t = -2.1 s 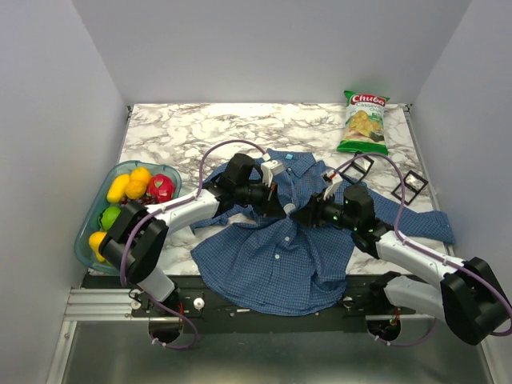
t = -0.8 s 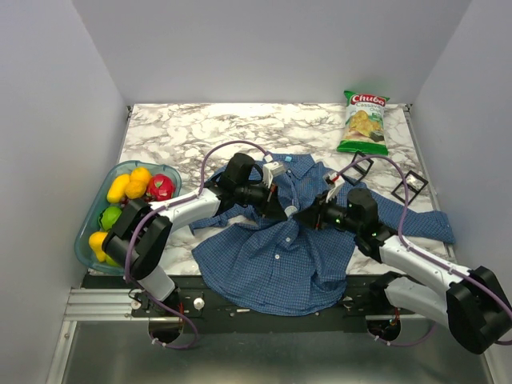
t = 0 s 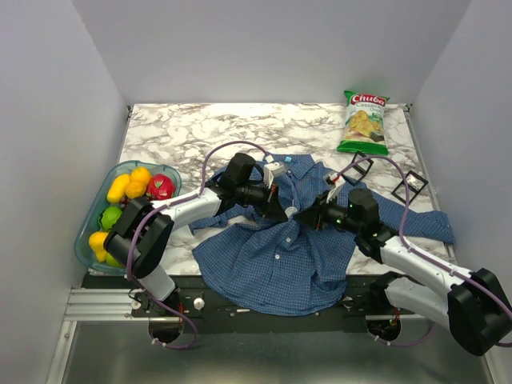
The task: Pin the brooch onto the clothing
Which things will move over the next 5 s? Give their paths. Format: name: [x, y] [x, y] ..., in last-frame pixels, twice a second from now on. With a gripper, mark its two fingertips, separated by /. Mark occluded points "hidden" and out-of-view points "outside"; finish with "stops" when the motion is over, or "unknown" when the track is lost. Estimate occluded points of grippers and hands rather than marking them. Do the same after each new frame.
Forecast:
robot's right gripper: [294, 215]/[296, 214] [295, 215]/[297, 213] [292, 216]/[294, 215] [291, 216]/[292, 215] [290, 216]/[292, 215] [289, 213]/[290, 212] [289, 210]/[291, 210] [290, 216]/[300, 212] [301, 212]/[315, 203] [296, 213]/[304, 203] [295, 214]/[300, 205]

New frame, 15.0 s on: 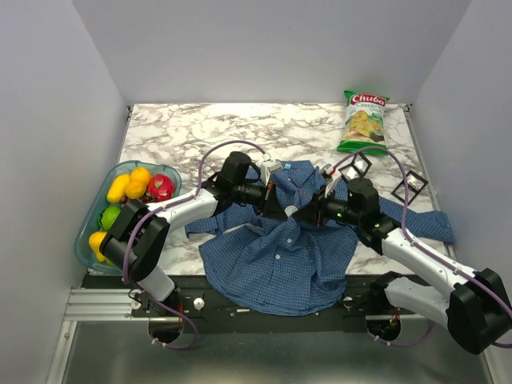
robot's left gripper: [289, 218]/[289, 218] [289, 216]/[289, 216] [285, 214]/[285, 214] [288, 211]/[288, 211] [292, 214]/[292, 214] [291, 215]/[291, 215] [285, 210]/[292, 212] [286, 206]/[290, 207] [289, 213]/[289, 213] [285, 216]/[285, 216] [288, 210]/[288, 210]
robot's right gripper: [292, 214]/[295, 212] [292, 212]/[297, 209] [296, 214]/[304, 209] [296, 207]/[302, 203] [291, 208]/[295, 204] [291, 206]/[291, 206] [291, 206]/[291, 206] [291, 206]/[291, 206] [291, 208]/[291, 208] [291, 216]/[302, 211] [295, 215]/[302, 213]

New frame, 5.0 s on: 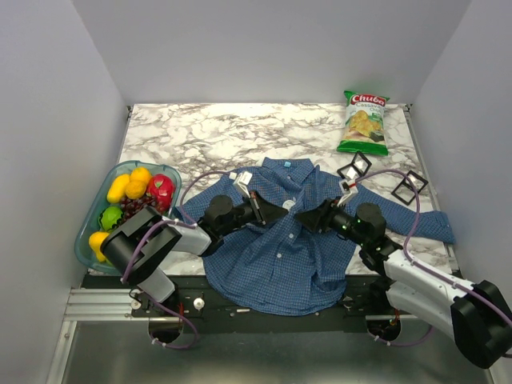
round white brooch: [289, 205] [290, 207] [291, 209] [293, 210] [293, 210] [294, 211] stops
robot's left gripper: [288, 210]/[288, 210] [290, 212]/[290, 212] [291, 214]/[291, 214] [293, 216]/[293, 216] [293, 216]/[293, 216] [293, 217]/[293, 217] stops

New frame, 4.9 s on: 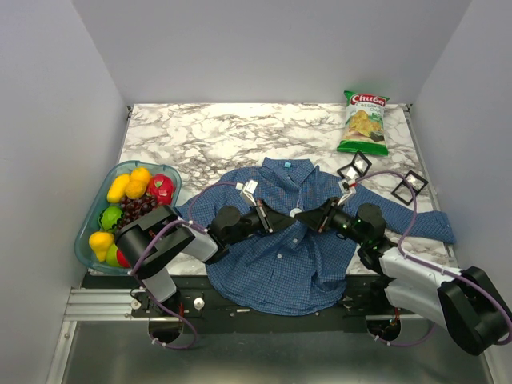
round white brooch: [296, 214] [295, 214] [297, 214] [297, 214] [296, 219] [296, 221] [296, 221] [295, 220] [275, 211] [264, 209] [254, 206]
blue checked shirt: [297, 234] [297, 234] [298, 234] [298, 234] [298, 234] [298, 234] [298, 234] [298, 234] [289, 227] [284, 223] [280, 219]
robot's left gripper: [296, 219]/[296, 219] [295, 221]/[295, 221] [297, 220]/[297, 220] [296, 221]/[296, 221] [285, 219]/[297, 221] [246, 175]/[268, 177] [222, 173]/[245, 181] [228, 187]/[228, 187] [199, 165]/[199, 165] [183, 148]/[183, 148] [185, 148]/[185, 148]
robot's right gripper: [296, 215]/[298, 214] [296, 215]/[298, 215] [299, 213]/[301, 213] [300, 214]/[302, 214] [307, 201]/[318, 200] [325, 180]/[339, 182] [326, 181]/[340, 182] [326, 181]/[341, 182] [328, 181]/[344, 184] [339, 174]/[355, 177] [339, 183]/[354, 186]

